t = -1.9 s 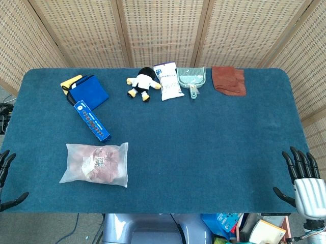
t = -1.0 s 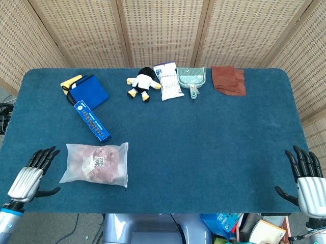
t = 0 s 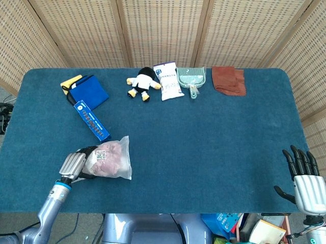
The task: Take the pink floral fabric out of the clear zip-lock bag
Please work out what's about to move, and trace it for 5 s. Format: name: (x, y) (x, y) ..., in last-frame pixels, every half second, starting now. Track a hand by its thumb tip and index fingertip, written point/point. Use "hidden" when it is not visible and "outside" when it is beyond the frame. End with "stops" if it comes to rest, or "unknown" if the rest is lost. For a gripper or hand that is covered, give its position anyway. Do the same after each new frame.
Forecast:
clear zip-lock bag: (104, 160) (110, 151) (131, 144) (157, 141) (176, 141) (184, 140) (186, 139) (185, 137) (185, 137) (186, 140) (184, 140)
pink floral fabric: (104, 160) (109, 151) (131, 143) (157, 140) (176, 140) (185, 139) (187, 138) (186, 137) (186, 137) (186, 140) (184, 141)
left robot hand: (96, 176)/(98, 147) (100, 168)/(98, 139) (118, 161)/(117, 131) (141, 157)/(144, 126) (159, 155)/(163, 125) (168, 154)/(172, 124) (170, 154)/(174, 123) (169, 152)/(172, 121) (168, 151)/(172, 121) (170, 153)/(175, 122) (169, 155)/(173, 124)
right robot hand: (275, 187)/(283, 150) (271, 183)/(277, 146) (261, 175)/(264, 137) (243, 165)/(242, 131) (223, 158)/(220, 129) (213, 158)/(209, 122) (211, 161)/(203, 119) (210, 161)/(202, 121) (209, 160)/(204, 125) (209, 158)/(204, 130) (207, 156)/(202, 131)

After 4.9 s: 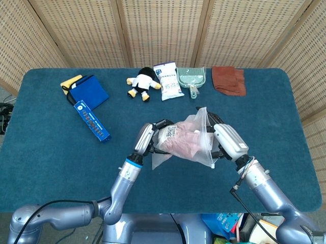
clear zip-lock bag: (185, 139) (178, 145) (182, 159) (184, 168) (184, 169) (184, 170) (183, 170) (182, 169) (172, 161) (135, 140) (86, 122)
pink floral fabric: (185, 140) (179, 146) (185, 158) (189, 167) (190, 168) (188, 169) (188, 170) (188, 169) (190, 162) (197, 151) (204, 148)
left robot hand: (170, 154)/(174, 123) (162, 160)/(169, 127) (141, 165)/(145, 132) (130, 167)/(137, 139) (143, 166)/(154, 146) (153, 165)/(161, 149) (155, 164)/(160, 155) (154, 162)/(157, 156) (143, 152)/(144, 147) (102, 133)/(103, 127) (52, 120)/(50, 108)
right robot hand: (208, 155)/(203, 130) (203, 162)/(197, 137) (208, 168)/(202, 147) (211, 173)/(206, 155) (212, 176)/(207, 157) (211, 177)/(206, 157) (210, 177)/(206, 158) (210, 177)/(206, 157) (212, 171)/(211, 152) (221, 160)/(222, 142) (229, 156)/(229, 137)

